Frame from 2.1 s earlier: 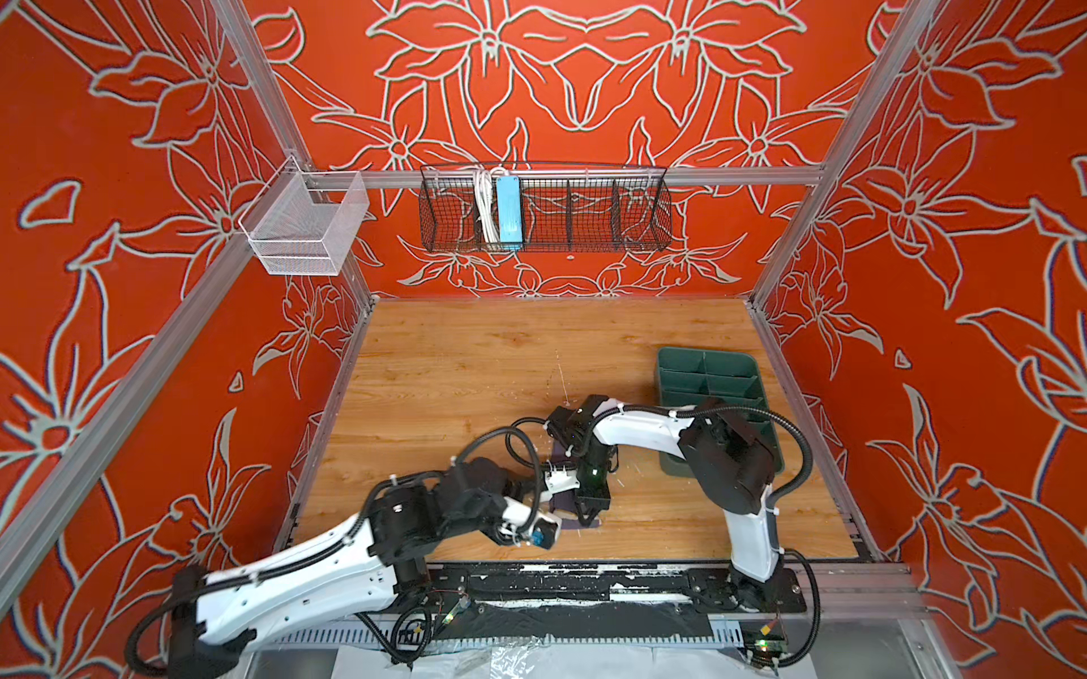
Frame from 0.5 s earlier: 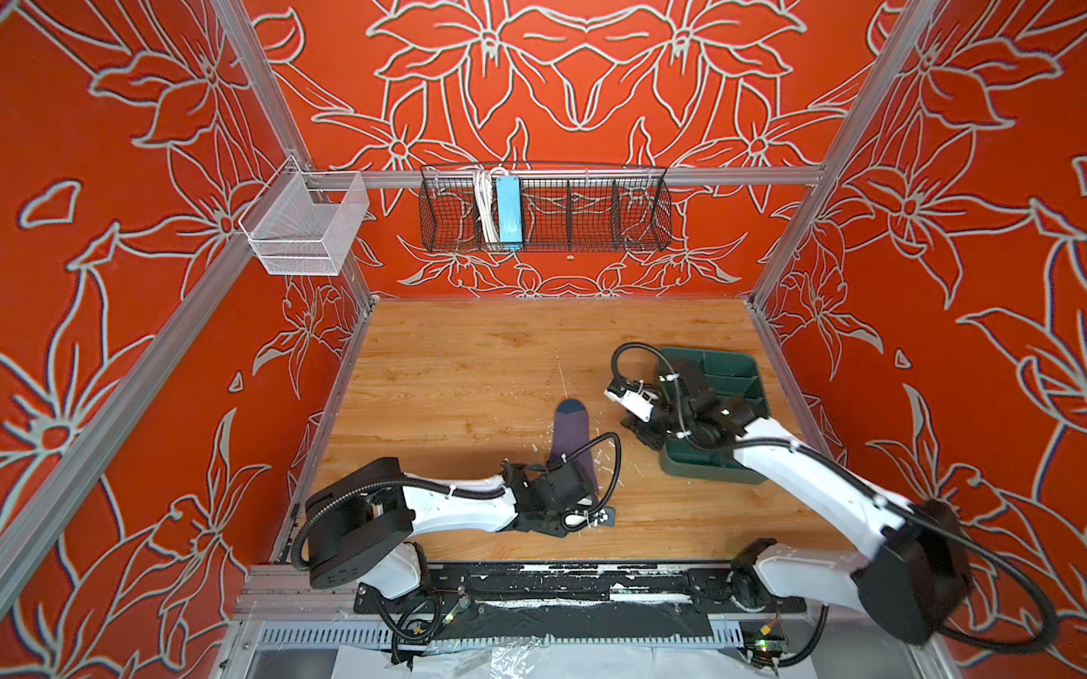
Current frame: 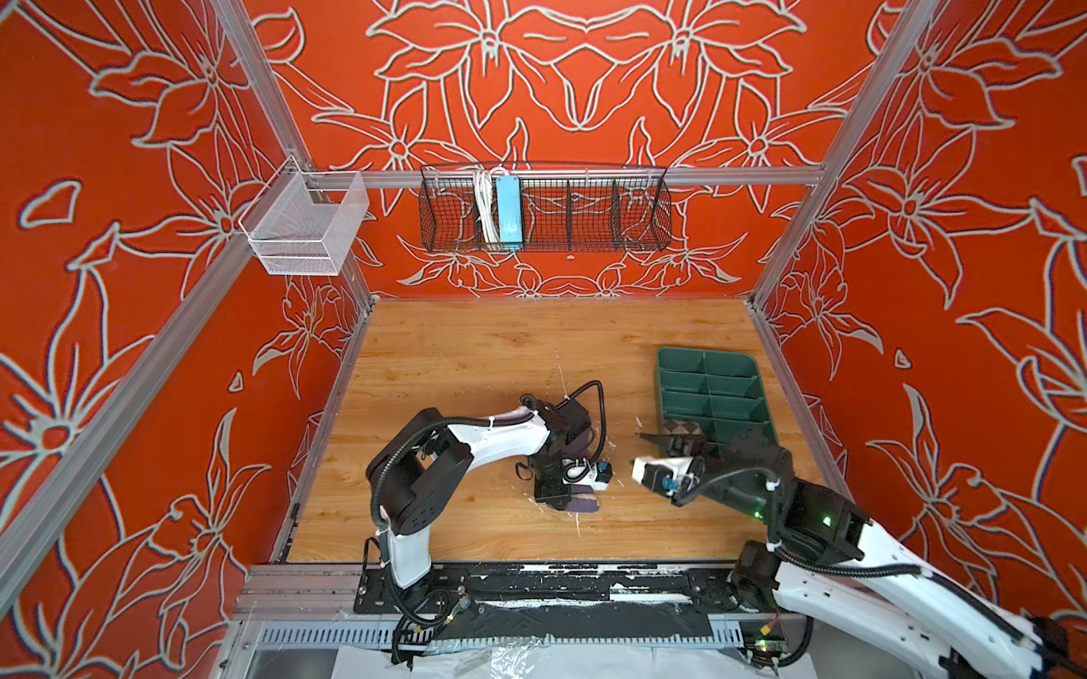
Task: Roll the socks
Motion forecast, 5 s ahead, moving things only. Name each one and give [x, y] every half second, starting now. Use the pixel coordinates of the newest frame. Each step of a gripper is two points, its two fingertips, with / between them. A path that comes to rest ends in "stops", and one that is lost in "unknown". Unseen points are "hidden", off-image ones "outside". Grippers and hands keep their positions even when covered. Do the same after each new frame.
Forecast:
purple sock: [577, 469] [576, 472] [572, 474] [569, 477] [562, 494] [564, 484] [566, 477] stops
left gripper: [566, 502]/[555, 506] [562, 508]/[552, 511] [560, 499]/[549, 503] [557, 491]/[545, 496] [498, 423]/[491, 474] [545, 481]/[538, 508] [576, 514]/[568, 526] [577, 508]/[567, 520] [565, 507]/[553, 516] stops
right gripper: [639, 435]/[654, 484] [589, 504]/[601, 497] [580, 499]/[592, 491] [571, 494]/[583, 485] [574, 528]/[589, 526] [575, 504]/[589, 502] [577, 490]/[591, 488] [583, 491]/[598, 491] [617, 462]/[635, 479] [606, 471]/[626, 478] [574, 499]/[589, 489]

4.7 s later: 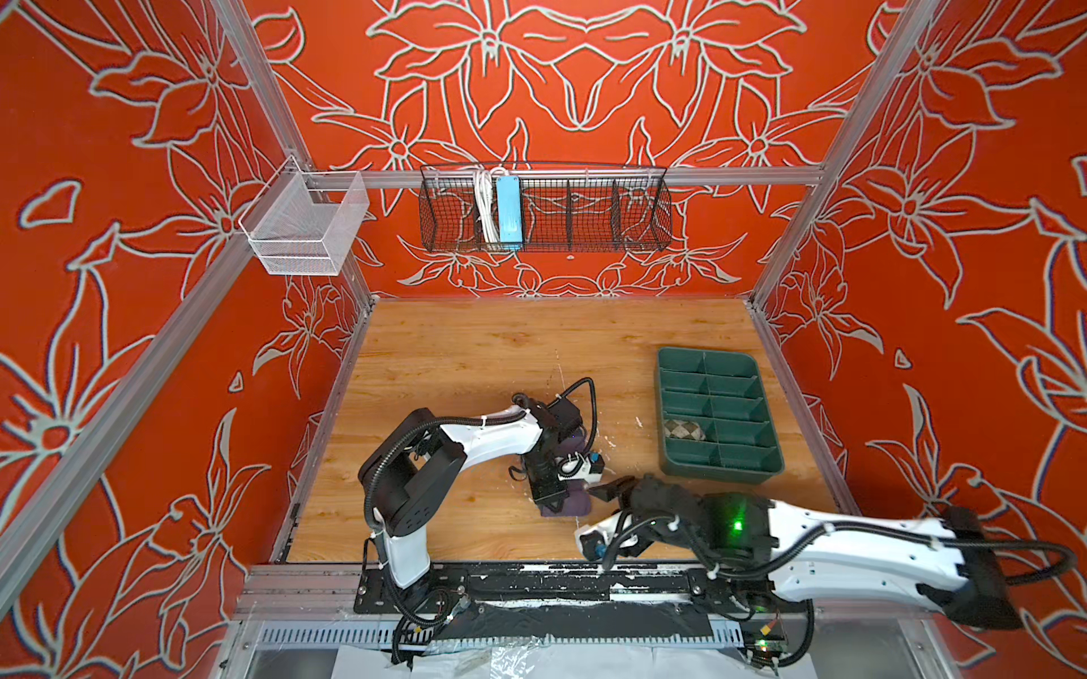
left gripper: [562, 506]/[552, 511] [562, 506]/[552, 511] [559, 502]/[547, 508] [532, 465]/[518, 487] [539, 499]/[525, 522] [556, 516]/[544, 535] [579, 511]/[570, 522] [584, 511]/[574, 520] [579, 510]/[569, 517] [575, 506]/[565, 513] [570, 501]/[560, 506]
right gripper: [586, 491]/[606, 484] [566, 504]/[577, 492] [559, 497]/[571, 485] [564, 480]/[577, 465] [570, 501]/[584, 493] [575, 504]/[588, 501] [581, 489]/[594, 488] [597, 480]/[608, 488] [619, 461]/[625, 490] [607, 467]/[613, 489] [583, 480]/[593, 481]

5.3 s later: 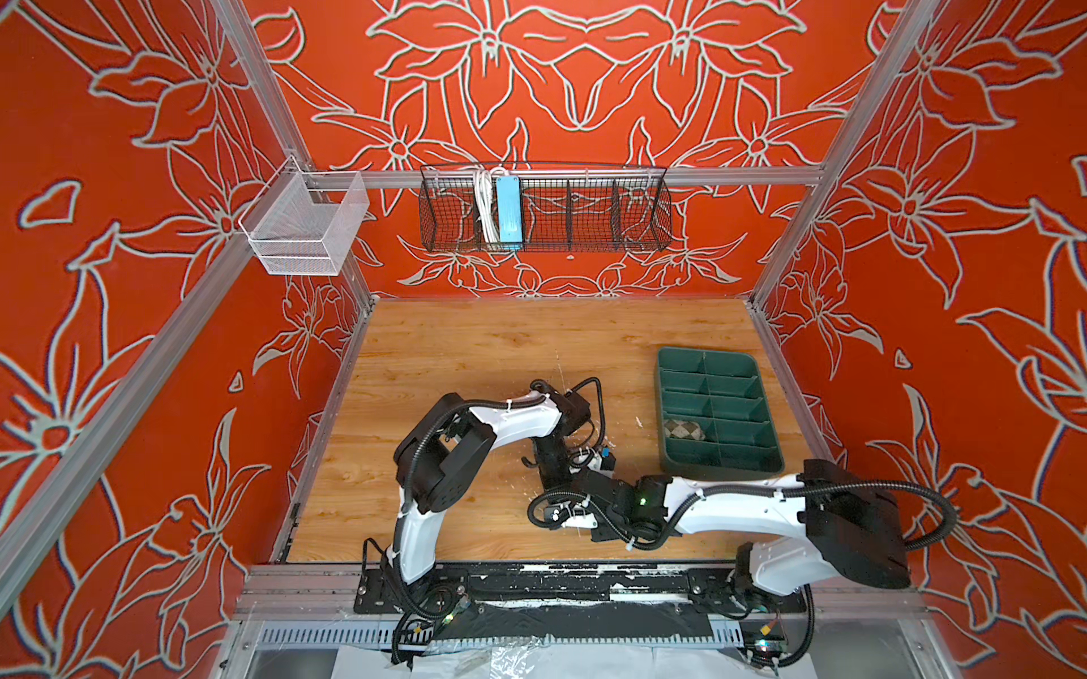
purple sock: [574, 489] [571, 490] [571, 491] [578, 488] [585, 485] [588, 491] [589, 511] [581, 507] [578, 504] [582, 501] [590, 495]
left gripper: [567, 497]/[557, 502] [555, 451]/[540, 467] [573, 440]/[559, 457] [604, 444]/[593, 455] [620, 437]/[610, 448] [627, 419]/[617, 432] [596, 344]/[579, 371] [558, 448]/[530, 473] [573, 508]/[563, 529] [596, 524]/[586, 535] [601, 519]/[589, 525]
right gripper: [569, 487]/[581, 475] [566, 480]/[578, 466] [566, 478]/[578, 464] [568, 480]/[580, 467] [570, 481]/[582, 469] [577, 492]/[590, 484] [593, 521]/[611, 521] [590, 518]/[607, 517] [589, 512]/[605, 509] [593, 501]/[609, 499] [605, 468]/[624, 475]

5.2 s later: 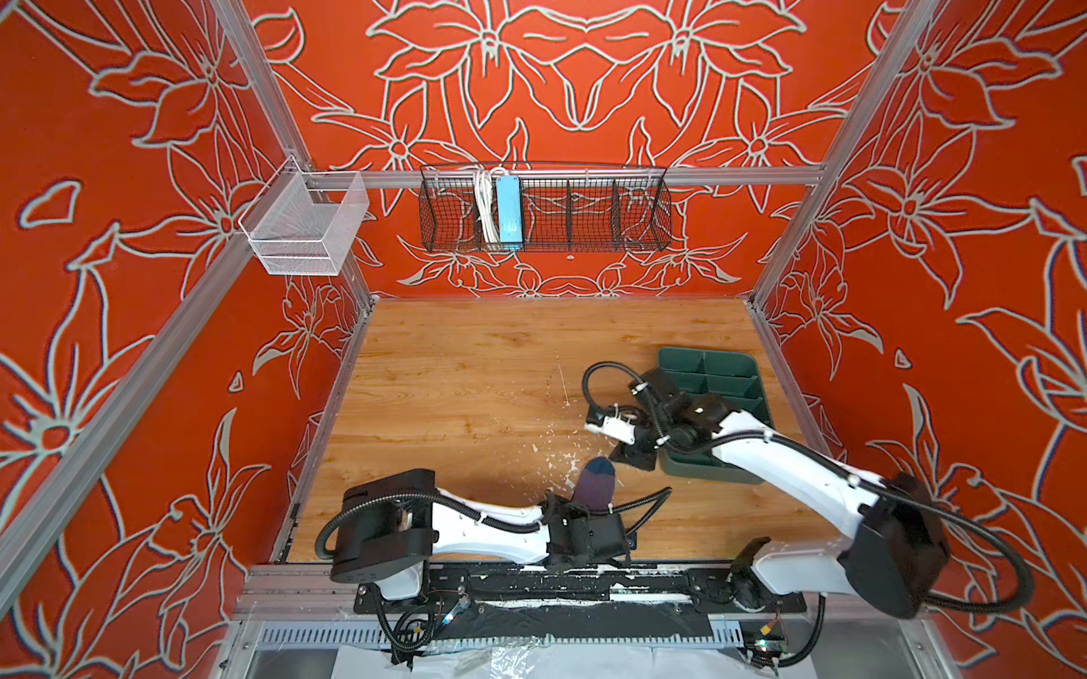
left gripper: [603, 518]/[589, 521] [601, 525]/[585, 530] [605, 509]/[595, 515] [599, 499]/[588, 504] [594, 489]/[582, 494] [559, 444]/[544, 461] [525, 436]/[521, 482] [568, 514]/[560, 535] [598, 506]/[589, 518] [608, 501]/[596, 513] [601, 502]/[586, 508]
right gripper: [610, 455]/[630, 465] [651, 430]/[664, 458] [637, 471]/[643, 500] [600, 495]/[611, 485] [591, 491]/[603, 480] [593, 505]/[611, 510] [593, 511]/[608, 508] [593, 504]/[607, 500] [594, 492]/[608, 489] [610, 485]/[623, 487] [664, 414]/[676, 438]

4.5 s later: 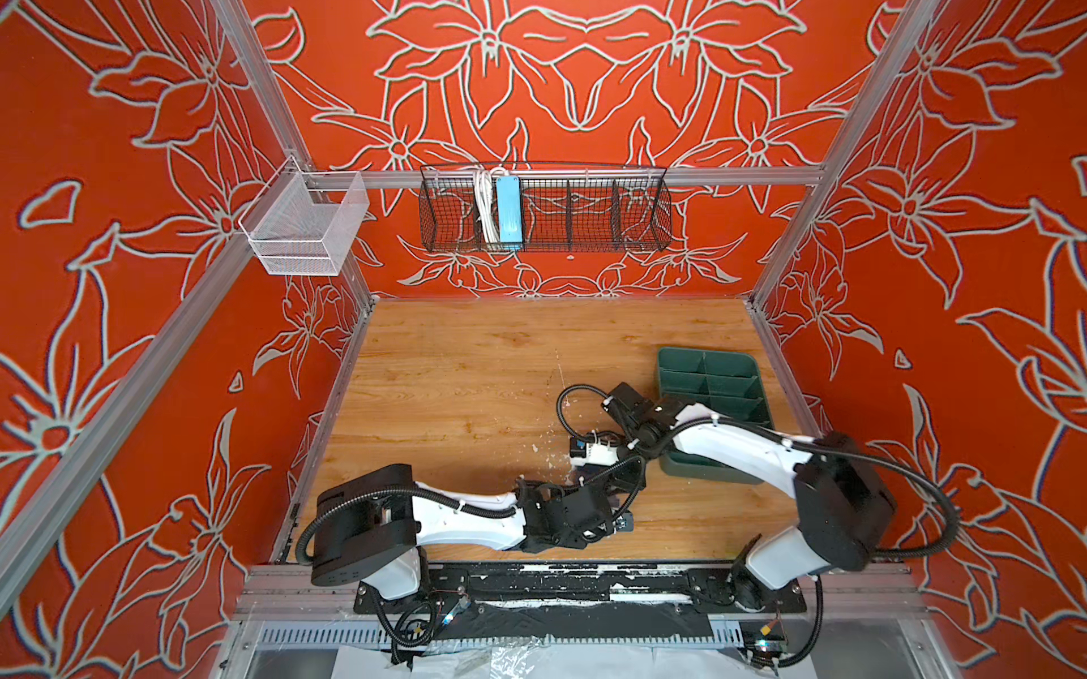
left gripper: [608, 501]/[596, 513] [601, 502]/[586, 508] [603, 487]/[591, 494] [594, 482]/[583, 487] [574, 458]/[561, 473] [525, 411]/[508, 452] [543, 497]/[527, 521] [591, 508]/[579, 516] [588, 500]/[576, 507] [584, 492]/[572, 498] [581, 484]/[569, 489]
right gripper: [610, 485]/[623, 487] [664, 414]/[676, 438] [625, 487]/[637, 508] [603, 477]/[615, 465] [591, 478]/[604, 470] [591, 508]/[608, 508] [586, 499]/[600, 496] [588, 485]/[601, 484] [609, 480]/[624, 485] [631, 475]/[648, 487] [652, 470]/[671, 489]

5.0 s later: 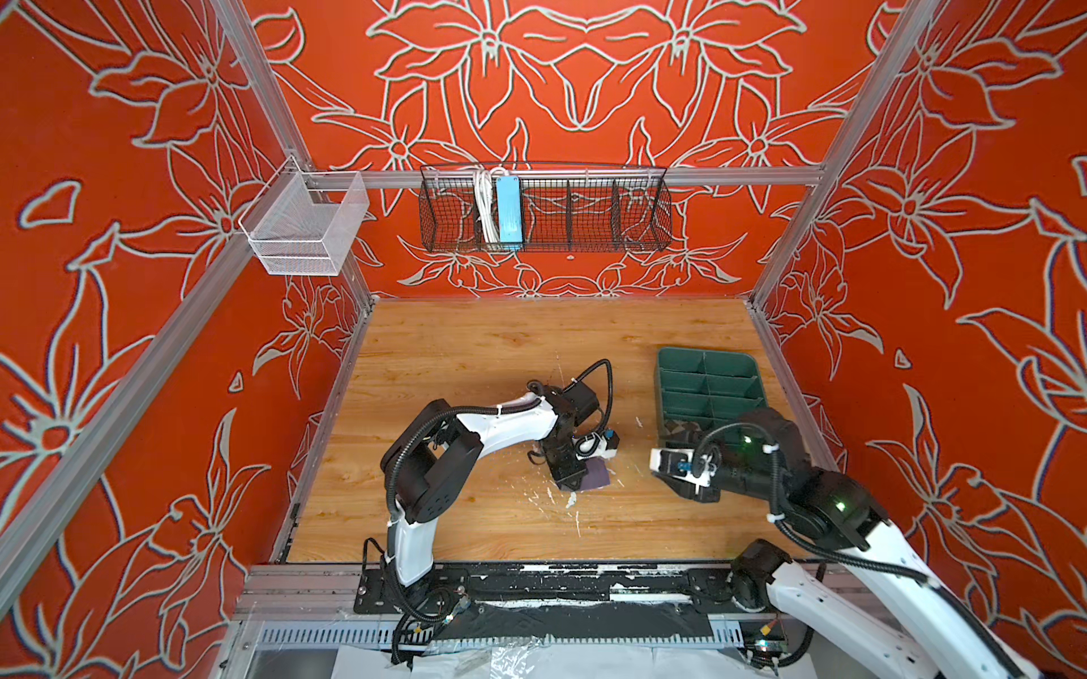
purple sock: [589, 474] [586, 474] [583, 474] [579, 474] [576, 474] hidden hidden hidden [668, 429] [644, 433] [605, 438]
green divided tray: [717, 412] [717, 412] [717, 412] [717, 412] [716, 413] [715, 415] [714, 415] [713, 416] [708, 423] [683, 433] [645, 445]
left gripper: [581, 484]/[569, 489] [577, 476]/[565, 481] [572, 469]/[560, 474] [564, 469]/[552, 474] [562, 462]/[548, 474] [549, 446]/[534, 468] [542, 439]/[527, 465] [542, 438]/[527, 465] [542, 438]/[527, 465] [539, 435]/[523, 463] [533, 431]/[518, 460]
right gripper: [652, 470]/[671, 489] [617, 468]/[633, 472] [583, 465]/[594, 455] [576, 463]/[588, 452] [596, 456]/[610, 448] [651, 433]/[664, 433] [672, 426]/[685, 430] [683, 432]/[697, 434] [680, 435]/[694, 435] [651, 437]/[665, 436] [615, 441]/[630, 440]

